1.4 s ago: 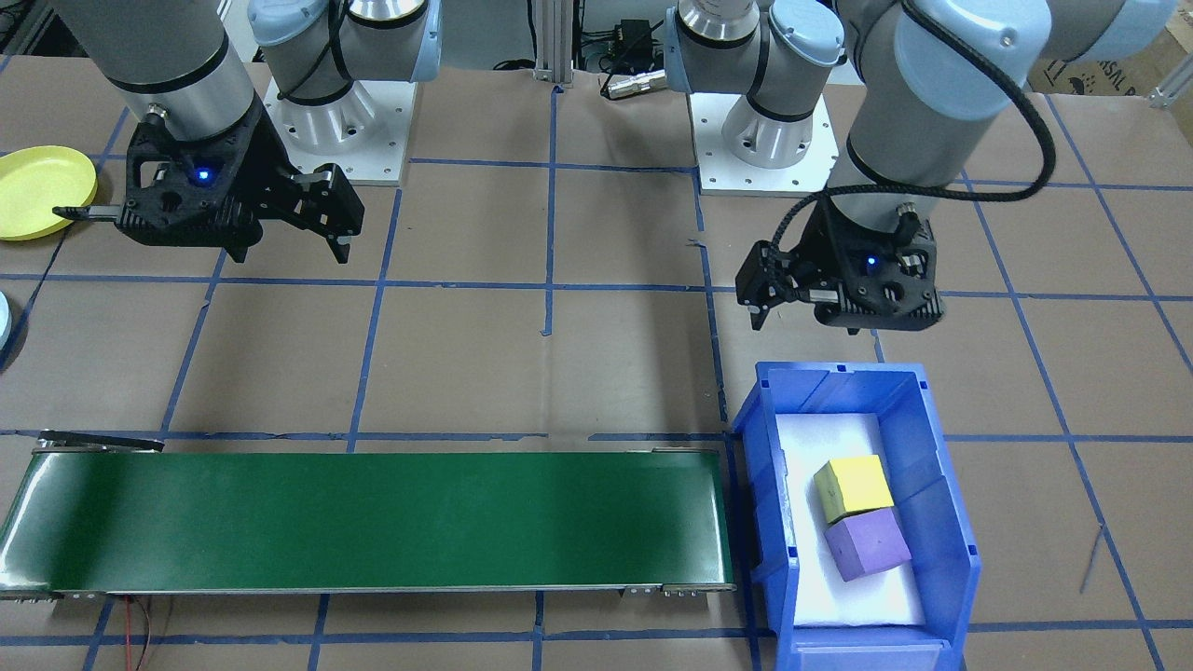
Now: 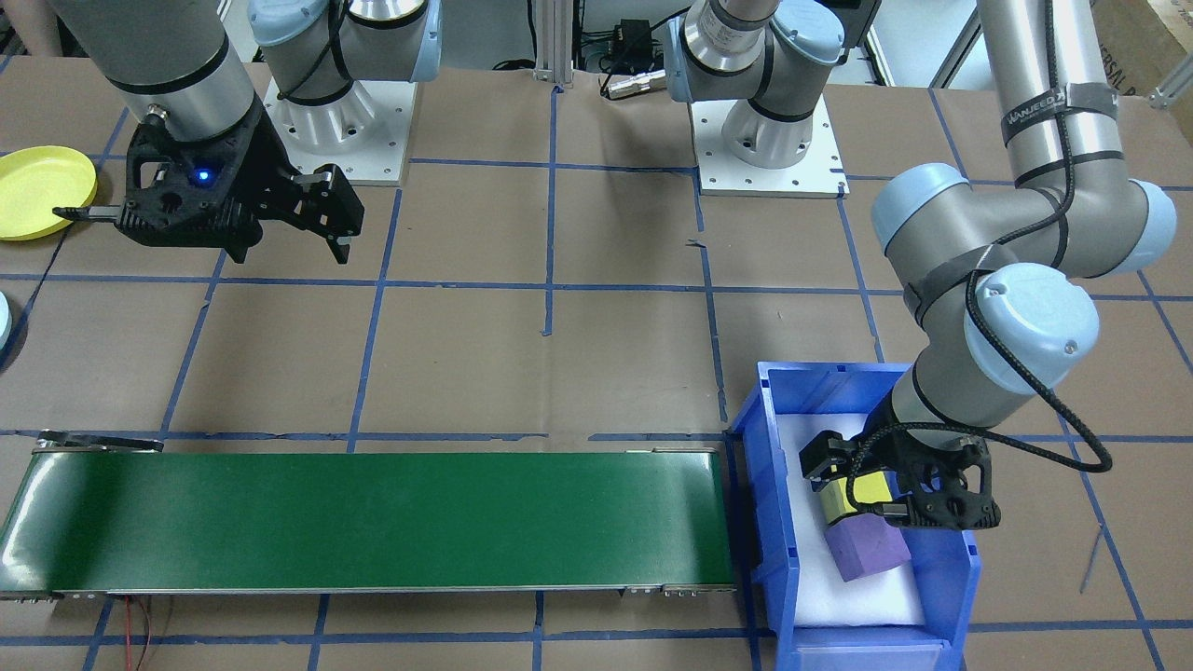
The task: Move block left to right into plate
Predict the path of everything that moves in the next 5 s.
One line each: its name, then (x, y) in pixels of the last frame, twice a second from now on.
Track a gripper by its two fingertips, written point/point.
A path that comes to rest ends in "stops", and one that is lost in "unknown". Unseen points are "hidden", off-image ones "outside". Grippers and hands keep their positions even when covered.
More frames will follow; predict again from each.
yellow block: (854, 486) (854, 488) (855, 491) (858, 491) (868, 488) (877, 485) (824, 480) (738, 497) (686, 506) (668, 498) (649, 499)
robot's left gripper: (899, 484)/(819, 483) (895, 492)/(819, 492) (899, 492)/(824, 493) (889, 492)/(820, 493) (855, 494)/(839, 494) (890, 492)/(873, 493) (856, 457)/(836, 456) (739, 493)/(716, 493) (702, 504)/(666, 503) (714, 490)/(640, 487) (733, 483)/(650, 478)

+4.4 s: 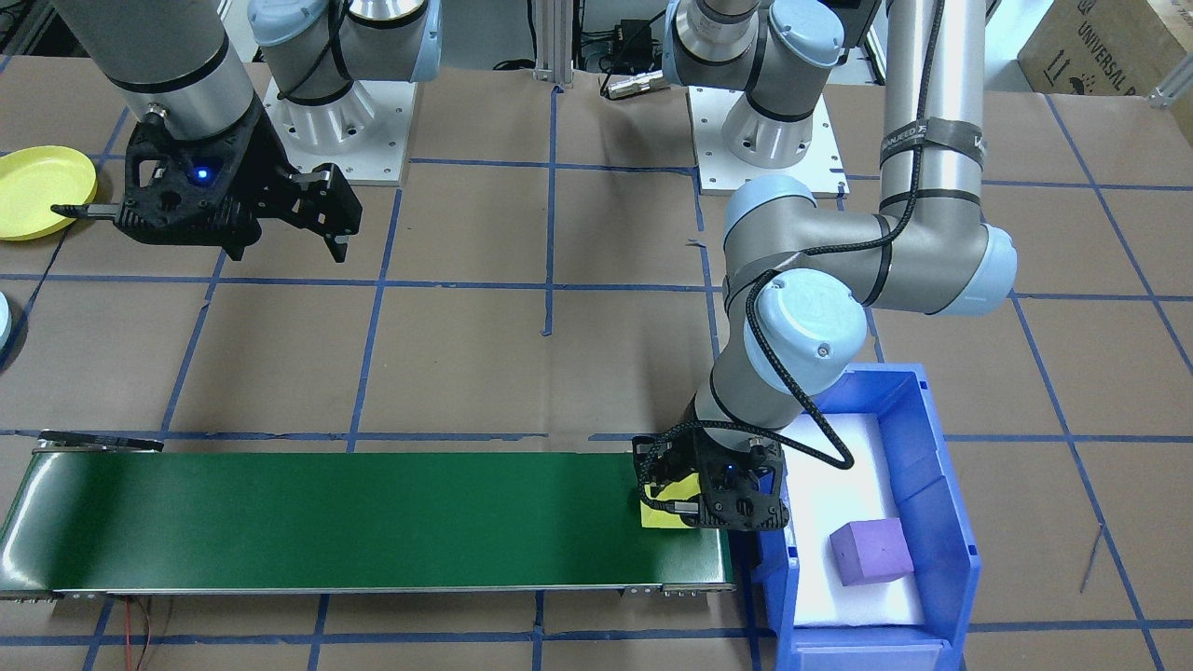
yellow block: (671, 498) (652, 499) (632, 499) (601, 499) (570, 500) (535, 501) (502, 501) (476, 501) (441, 501) (410, 501) (380, 501)
purple block: (871, 552) (871, 552) (871, 552) (871, 552) (871, 552) (871, 552) (871, 552) (872, 553) (885, 543) (809, 527) (695, 507)
robot's left gripper: (714, 491)/(641, 487) (725, 484)/(644, 479) (833, 505)/(745, 500) (915, 532)/(833, 527) (917, 537)/(840, 534) (912, 551)/(837, 549) (911, 554)/(838, 555) (885, 565)/(849, 568) (903, 567)/(870, 568) (829, 524)/(793, 527) (683, 504)/(634, 507)
robot's right gripper: (338, 255)/(242, 253) (337, 255)/(242, 253) (336, 255)/(240, 253) (336, 255)/(241, 252) (336, 255)/(241, 252) (336, 255)/(241, 252) (336, 255)/(242, 252) (337, 255)/(242, 252) (337, 255)/(242, 251) (325, 262)/(230, 257) (238, 277)/(140, 267)

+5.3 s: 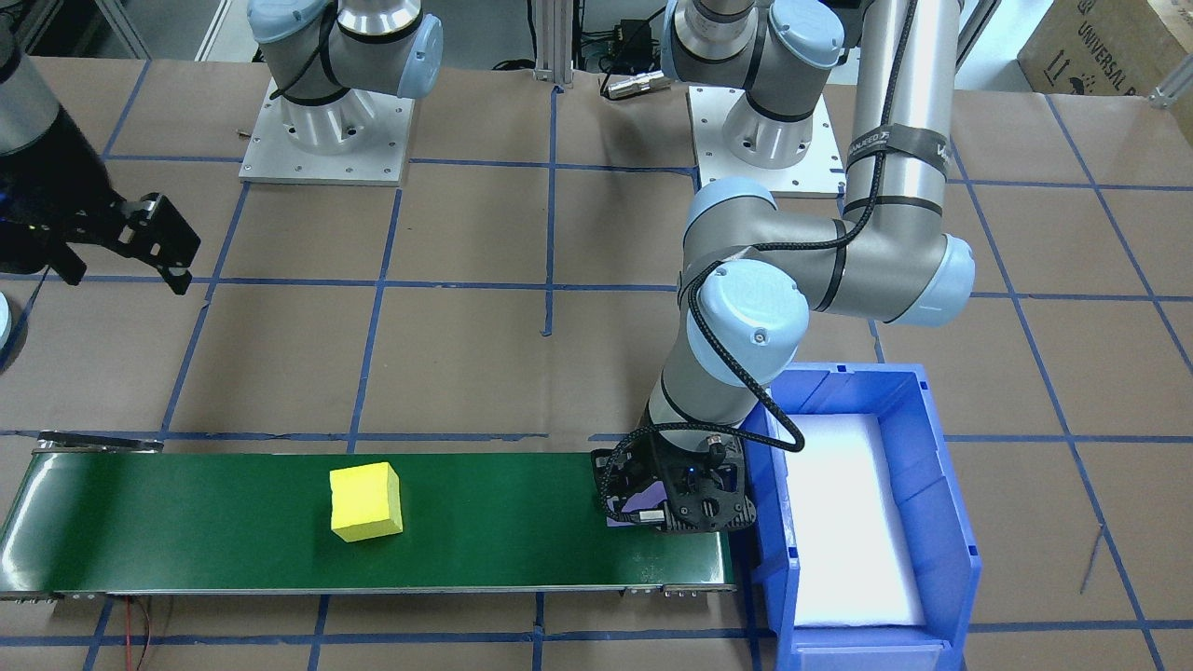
yellow block: (365, 501) (332, 501) (308, 501) (285, 501) (250, 501) (212, 501) (181, 501) (151, 501) (127, 500) (99, 488) (51, 409)
purple block: (638, 498) (619, 493) (597, 490) (574, 487) (540, 486) (504, 487) (474, 488) (445, 488) (417, 488) (389, 488) (358, 488)
robot's left gripper: (675, 498)/(608, 503) (679, 490)/(601, 495) (693, 485)/(610, 487) (771, 489)/(684, 487) (807, 480)/(718, 477) (820, 421)/(734, 419) (812, 348)/(728, 345) (808, 323)/(723, 319) stops
robot's right gripper: (182, 287)/(83, 278) (122, 346)/(27, 341) (83, 404)/outside (69, 459)/outside (85, 503)/(10, 521) (109, 506)/(41, 520) (117, 502)/(49, 516) (141, 501)/(76, 514) (148, 508)/(83, 522) (129, 500)/(105, 507) (91, 446)/(67, 452)

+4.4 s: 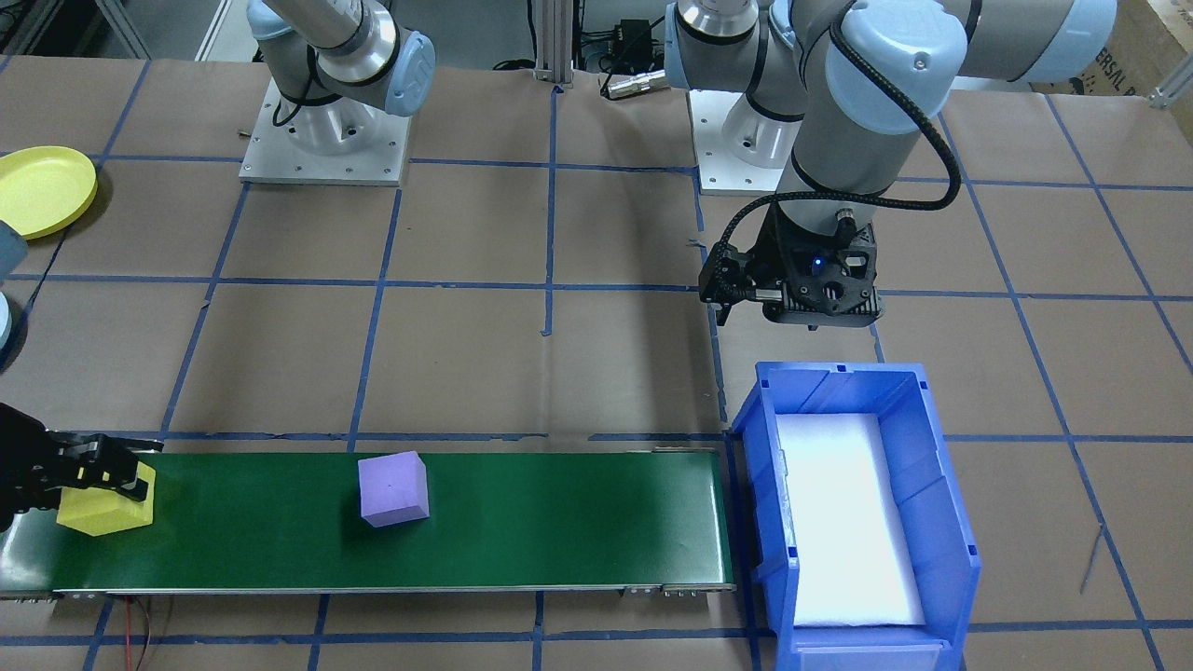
yellow block: (106, 499) (58, 421) (22, 337) (11, 244) (4, 164) (17, 181) (24, 190) stops
purple block: (393, 488) (363, 488) (332, 488) (300, 488) (268, 488) (238, 488) (207, 488) (175, 488) (143, 488) (112, 488) (83, 486)
robot's right gripper: (134, 503)/(109, 511) (99, 462)/(76, 468) (16, 334)/outside outside (5, 166)/outside (27, 169)/outside (24, 170)/outside outside outside (30, 475)/outside (56, 519)/outside

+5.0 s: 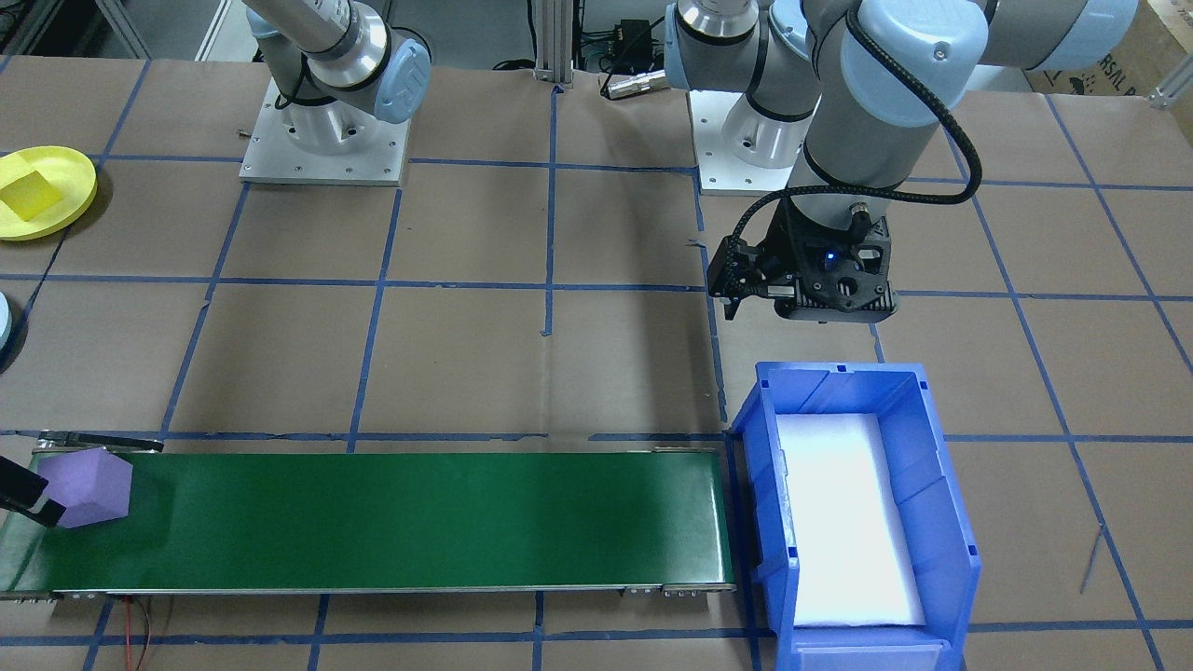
purple block: (84, 486) (72, 480) (60, 473) hidden hidden hidden hidden hidden hidden hidden hidden
robot's right gripper: (55, 519)/outside (101, 509)/(37, 510) (99, 490)/(63, 493) (71, 476)/(46, 479) (12, 425)/outside outside outside outside outside outside (68, 316)/outside

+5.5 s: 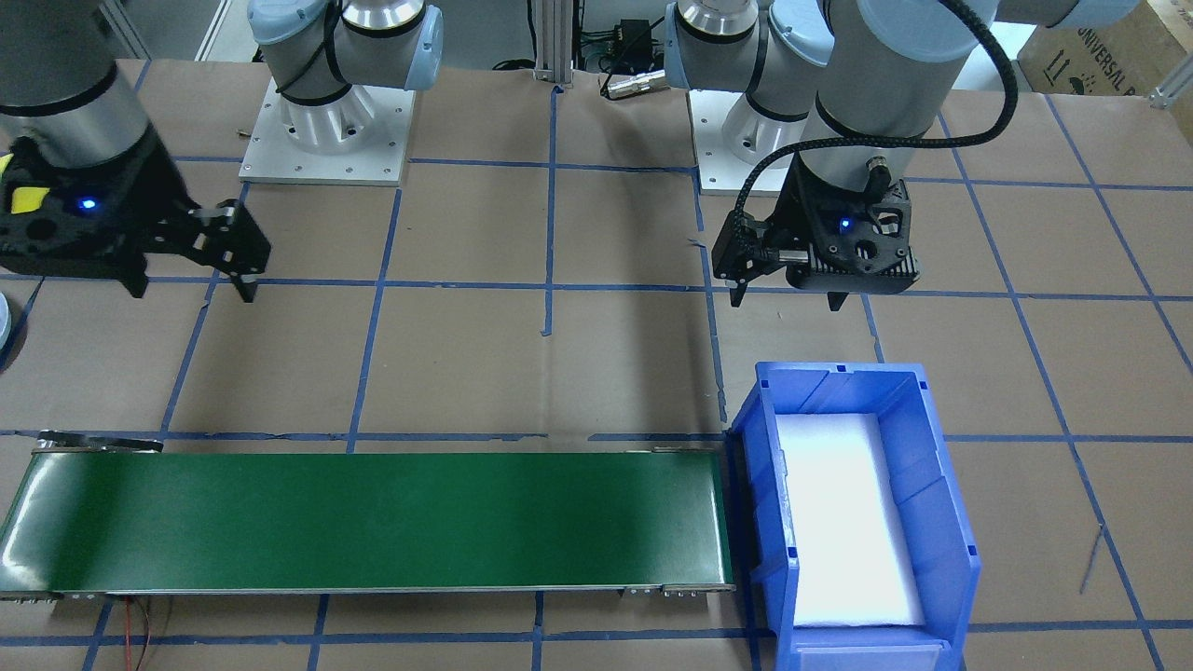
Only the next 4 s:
robot's left gripper: (830, 303)/(739, 299) (838, 300)/(745, 297) (836, 301)/(743, 298) (837, 293)/(744, 289) (828, 279)/(737, 275) (827, 278)/(735, 273) (834, 279)/(742, 275) stops
robot's right gripper: (250, 294)/(148, 290) (348, 280)/(250, 278) (343, 280)/(246, 269) (342, 281)/(245, 269) (340, 281)/(243, 268) (338, 281)/(241, 268) (341, 281)/(244, 268) (356, 278)/(260, 267) (365, 279)/(269, 269)

